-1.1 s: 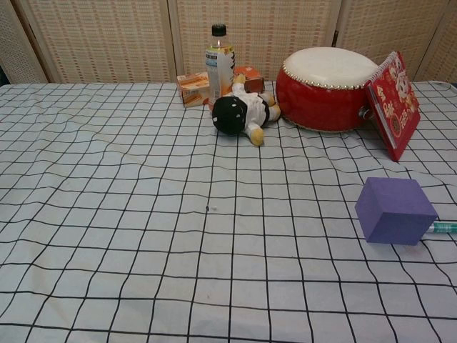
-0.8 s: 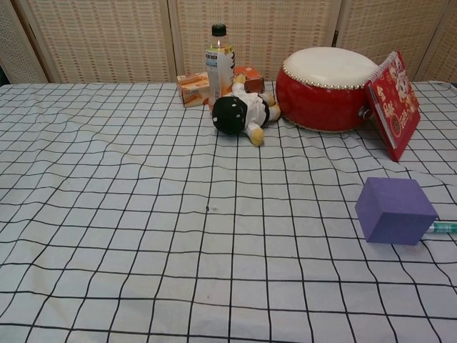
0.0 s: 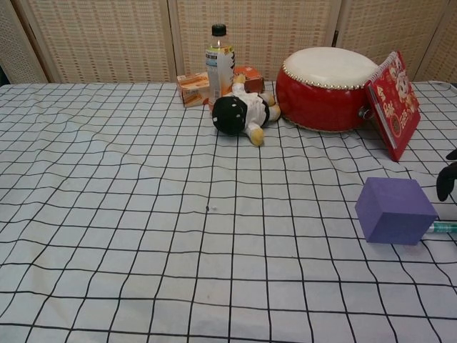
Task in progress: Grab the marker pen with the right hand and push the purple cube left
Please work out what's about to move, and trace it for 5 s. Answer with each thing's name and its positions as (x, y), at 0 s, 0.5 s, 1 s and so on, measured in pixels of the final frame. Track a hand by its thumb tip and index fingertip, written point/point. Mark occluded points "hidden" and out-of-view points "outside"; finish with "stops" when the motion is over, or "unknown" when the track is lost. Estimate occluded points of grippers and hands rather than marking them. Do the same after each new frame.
purple cube: (396, 211) (396, 211) (396, 211) (396, 211) (396, 211) (396, 211) (396, 211) (396, 211) (366, 213) (346, 221) (315, 219)
green marker pen: (456, 228) (456, 228) (456, 232) (456, 239) (456, 242) (456, 244) hidden (456, 202) (431, 204) (418, 214) (381, 210)
right robot hand: (456, 229)/(442, 200) (456, 242)/(454, 216) (456, 243)/(456, 226) (456, 249)/(456, 231) (456, 251)/(456, 233) (456, 253)/(456, 234) outside (451, 211)/(451, 195) (417, 213)/(416, 199) (401, 225)/(400, 209) (368, 221)/(367, 206)

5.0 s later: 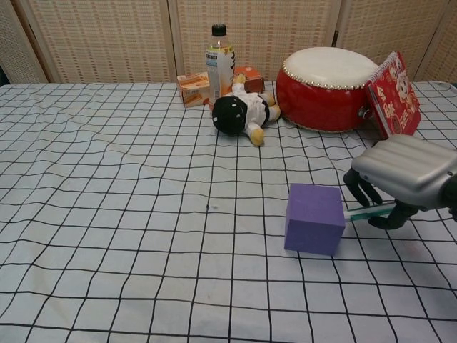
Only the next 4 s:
purple cube: (315, 219) (254, 218) (194, 221) (145, 228) (103, 238) (97, 240) stops
green marker pen: (381, 210) (319, 207) (258, 208) (208, 212) (166, 219) (226, 195) (328, 186) (376, 206) (367, 205)
right robot hand: (368, 221)/(367, 206) (308, 218)/(307, 203) (250, 218)/(248, 203) (201, 222)/(199, 207) (161, 229)/(157, 214) (218, 205)/(216, 190) (316, 196)/(316, 180) (376, 214)/(361, 178) (388, 210)/(348, 145)

